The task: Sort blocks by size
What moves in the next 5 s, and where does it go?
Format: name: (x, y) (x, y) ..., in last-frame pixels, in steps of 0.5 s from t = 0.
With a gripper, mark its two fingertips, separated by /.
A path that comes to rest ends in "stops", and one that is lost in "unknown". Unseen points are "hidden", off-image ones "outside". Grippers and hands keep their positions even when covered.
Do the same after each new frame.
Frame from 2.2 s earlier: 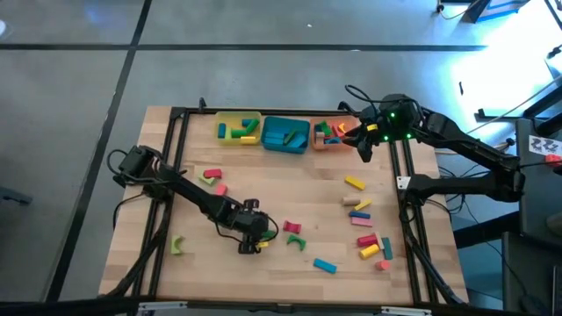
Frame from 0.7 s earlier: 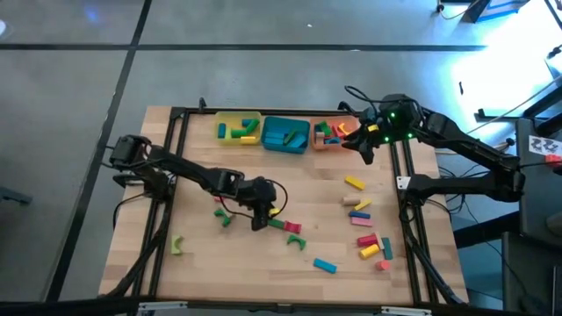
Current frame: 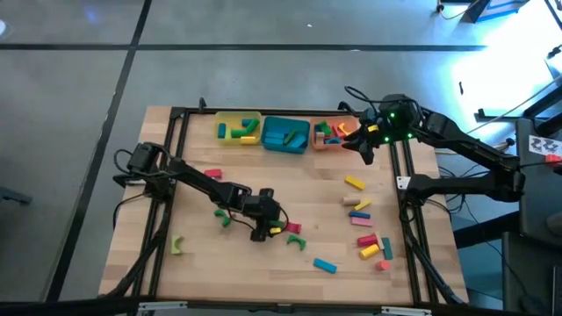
green cylinder block: (276, 224) (276, 224) (277, 217) (278, 211) (282, 174) (283, 143) (283, 135) (284, 136) (286, 137) stops
robot's left gripper: (278, 216)/(276, 227) (277, 218)/(275, 226) (276, 220)/(276, 224) (279, 209)/(279, 214) (286, 176)/(287, 181) (286, 135)/(288, 140) (281, 128)/(284, 133) (277, 125)/(282, 133) (280, 130)/(284, 138) (283, 136)/(288, 144) (283, 136)/(288, 145)
robot's right gripper: (342, 146)/(344, 140) (342, 146)/(345, 140) (342, 146)/(344, 140) (342, 146)/(345, 140) (343, 147)/(345, 141) (345, 173)/(346, 166) (352, 176)/(357, 170) (354, 183)/(360, 177) (352, 181)/(358, 176) (351, 182)/(356, 176) (348, 185)/(352, 179)

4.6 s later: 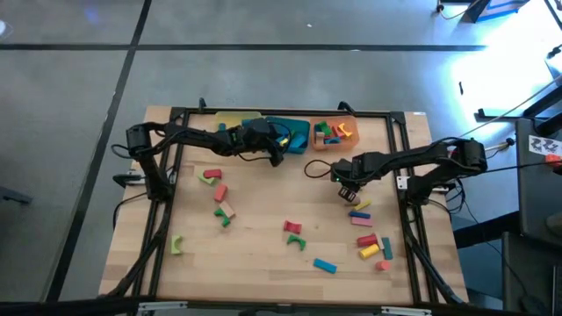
yellow rectangular block: hidden hidden hidden (303, 148) (287, 131) (282, 127) stops
robot's left gripper: (283, 136)/(288, 145) (283, 136)/(288, 145) (277, 131)/(281, 141) (241, 153)/(245, 162) (233, 169)/(236, 178) (198, 201)/(205, 209) (178, 227)/(188, 232) (179, 229)/(183, 239) (180, 234)/(182, 245) (176, 230)/(179, 240) (176, 236)/(176, 239)
robot's right gripper: (351, 182)/(355, 176) (348, 185)/(352, 179) (340, 181)/(342, 179) (300, 142)/(301, 139) (288, 123)/(291, 119) stops

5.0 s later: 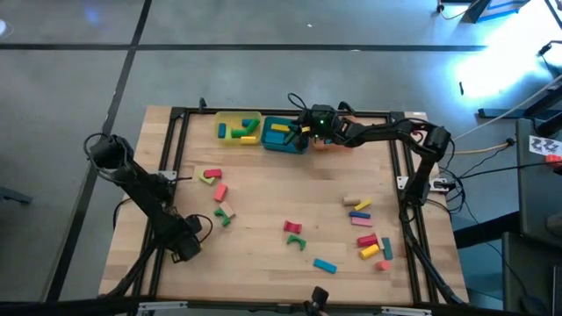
light green arch block: hidden hidden hidden hidden (303, 144) (314, 138) (321, 135) stops
robot's left gripper: (176, 236)/(176, 239) (180, 243)/(181, 245) (226, 231)/(226, 232) (286, 170)/(286, 172) (308, 133)/(309, 135) (324, 117)/(326, 119) (322, 116)/(326, 122) (309, 124)/(312, 130) (307, 146)/(309, 153) (297, 157)/(298, 164) (265, 166)/(267, 173)
robot's right gripper: (289, 126)/(291, 122) (295, 115)/(298, 110) (318, 118)/(321, 114) (324, 135)/(325, 131) (330, 167)/(328, 162) (342, 194)/(343, 189) (348, 187)/(350, 182) (346, 197)/(348, 192) (348, 196)/(349, 191) (350, 200)/(352, 187) (349, 205)/(350, 191)

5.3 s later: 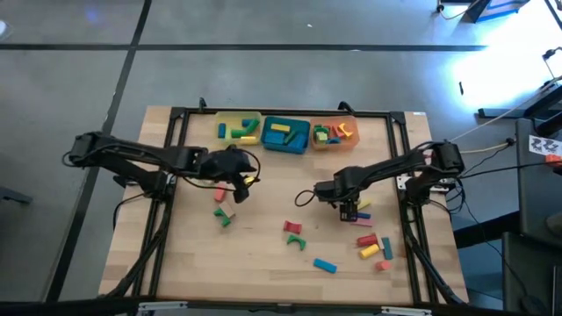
robot's left gripper: (257, 170)/(259, 177) (253, 176)/(255, 184) (245, 181)/(248, 188) (245, 188)/(246, 196) (244, 188)/(246, 196) (235, 187)/(238, 194) (214, 167)/(217, 173) (215, 164)/(217, 171) (217, 168)/(219, 175) stops
robot's right gripper: (348, 206)/(348, 193) (347, 206)/(347, 198) (317, 202)/(316, 195) (260, 169)/(260, 160) (240, 134)/(242, 126) (238, 129)/(241, 122) (242, 131)/(247, 117) (277, 119)/(281, 103) (313, 129)/(317, 113) (320, 134)/(324, 118) (340, 138)/(344, 122)

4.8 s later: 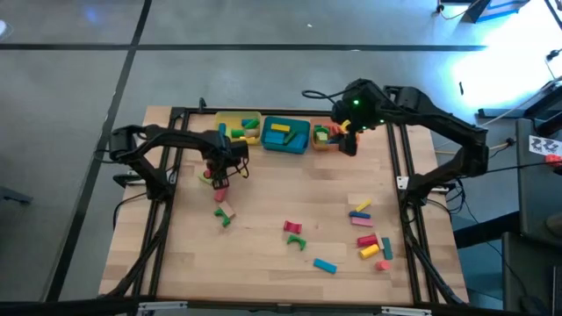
red rectangular block: (212, 174) (215, 175) (218, 172) (218, 172) hidden (217, 173) (242, 158) (274, 139) (291, 132) (304, 128) (317, 125)
robot's left gripper: (217, 170)/(218, 174) (220, 170)/(220, 171) (224, 165)/(225, 166) (221, 165)/(223, 170) (215, 168)/(219, 177) (221, 169)/(225, 178) (223, 171)/(225, 176) (268, 149)/(270, 154) (314, 123)/(317, 127) (335, 110)/(338, 115) (330, 108)/(337, 115)
robot's right gripper: (331, 138)/(334, 122) (347, 143)/(352, 127) (345, 149)/(349, 134) (339, 158)/(343, 144) (339, 161)/(343, 147) (337, 160)/(341, 146) (338, 160)/(341, 146) (343, 157)/(348, 143) stops

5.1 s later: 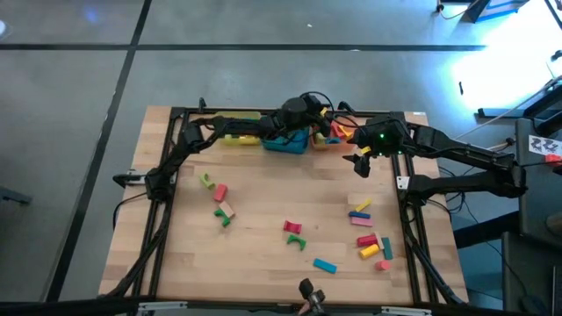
green arch block: (297, 241) (297, 241) (297, 241) (297, 241) (297, 241) (297, 241) (297, 241) (298, 241) (302, 201) hidden hidden
robot's left gripper: (331, 106)/(338, 113) (306, 116)/(311, 126) (275, 148)/(276, 160) (265, 168)/(267, 179) (256, 181)/(258, 193) (259, 181)/(261, 193) (261, 181)/(263, 192) (261, 181)/(263, 192) (247, 179)/(249, 190) (232, 180)/(236, 191) (233, 179)/(236, 190)
robot's right gripper: (343, 157)/(348, 143) (342, 167)/(345, 153) (336, 175)/(339, 162) (319, 210)/(320, 195) (304, 237)/(309, 223) (301, 246)/(306, 232) (297, 245)/(302, 232) (299, 242)/(302, 235) (305, 200)/(307, 193) (323, 146)/(326, 140) (320, 136)/(323, 130)

